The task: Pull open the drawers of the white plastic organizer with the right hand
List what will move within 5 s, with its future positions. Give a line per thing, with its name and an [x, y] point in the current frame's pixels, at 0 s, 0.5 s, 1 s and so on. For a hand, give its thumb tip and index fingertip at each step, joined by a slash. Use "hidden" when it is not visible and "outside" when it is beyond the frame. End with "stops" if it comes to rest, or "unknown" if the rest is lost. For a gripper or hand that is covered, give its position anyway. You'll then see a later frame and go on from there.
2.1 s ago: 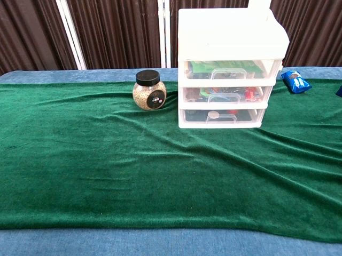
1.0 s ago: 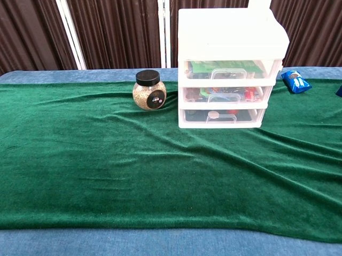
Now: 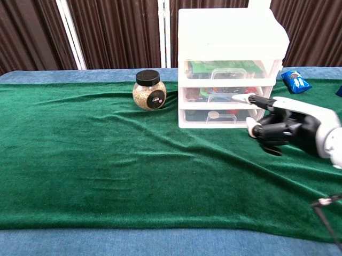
clear drawer with toys and snacks: [223, 91] [223, 91] [223, 91] [223, 91] [222, 91] [220, 92] [220, 95] [220, 100] [220, 103] stops
right robot hand: [248, 118]/[232, 98] [237, 111]/[230, 95] [231, 116]/[226, 101] [225, 116]/[220, 102] [219, 114]/[213, 101] [214, 113]/[207, 102] [216, 116]/[205, 106] [220, 121]/[204, 111] [229, 119]/[211, 107] [249, 104]/[228, 83] [257, 113]/[231, 92]

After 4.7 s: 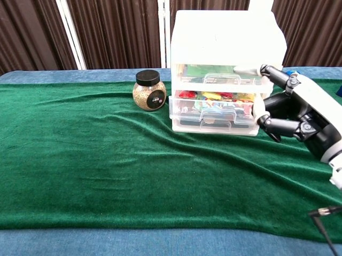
clear drawer with toys and snacks: [220, 103] [220, 103] [220, 103] [220, 103] [220, 105] [221, 107] [222, 109] [222, 112] [221, 113] [223, 117] [225, 119]
right robot hand: [258, 96]/[234, 69] [256, 124]/[230, 107] [247, 122]/[225, 101] [237, 120]/[219, 99] [227, 119]/[210, 109] [225, 119]/[210, 111] [229, 120]/[214, 115] [229, 124]/[212, 121] [226, 126]/[210, 124] [229, 127]/[213, 129] [231, 128]/[215, 132]

